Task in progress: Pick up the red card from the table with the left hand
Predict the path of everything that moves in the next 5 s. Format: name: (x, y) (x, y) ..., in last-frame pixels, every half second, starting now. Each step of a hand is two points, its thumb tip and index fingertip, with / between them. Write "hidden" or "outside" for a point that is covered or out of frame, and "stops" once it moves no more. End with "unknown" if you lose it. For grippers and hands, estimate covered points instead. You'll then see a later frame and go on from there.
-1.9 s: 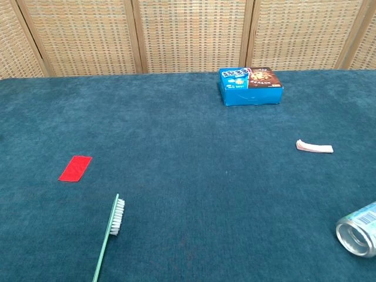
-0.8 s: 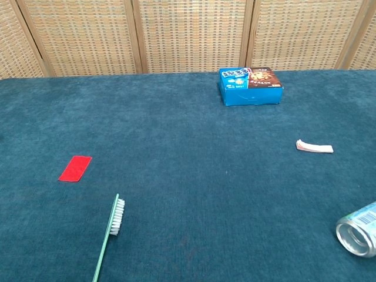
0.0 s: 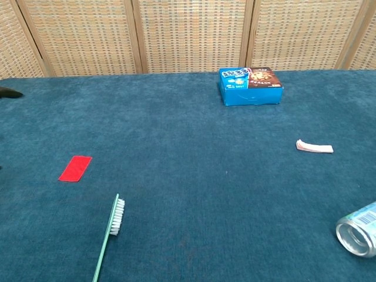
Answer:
left robot hand: (1, 167)/(22, 95) (45, 171)/(68, 113) (56, 179)/(79, 125) (64, 183)/(87, 131) (67, 183)/(91, 131) (72, 182)/(94, 135) (71, 169)/(93, 132) (66, 163)/(88, 134) (62, 171)/(80, 141) (62, 180)/(79, 143) (66, 183)/(82, 148)

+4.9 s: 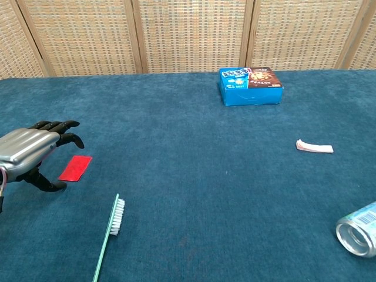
red card: (75, 168) (75, 167) (77, 166) (77, 165) (76, 166) (76, 166) (76, 165) (76, 164) (77, 160) (79, 154) (88, 142)
left robot hand: (65, 185)/(82, 147) (67, 179)/(82, 149) (69, 174)/(81, 156) (72, 173)/(78, 166) (72, 172)/(76, 168) (71, 171)/(75, 167) (71, 171)/(75, 166) (73, 166)/(77, 161) (77, 158)/(80, 154) (81, 149)/(84, 145) (89, 135)/(91, 131)

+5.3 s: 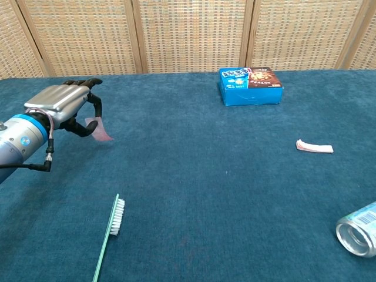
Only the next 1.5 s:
red card: (98, 129) (113, 121) (125, 125) (134, 122)
left robot hand: (96, 122)/(98, 119) (106, 112)/(111, 98) (116, 115)/(112, 67) (123, 110)/(117, 59)

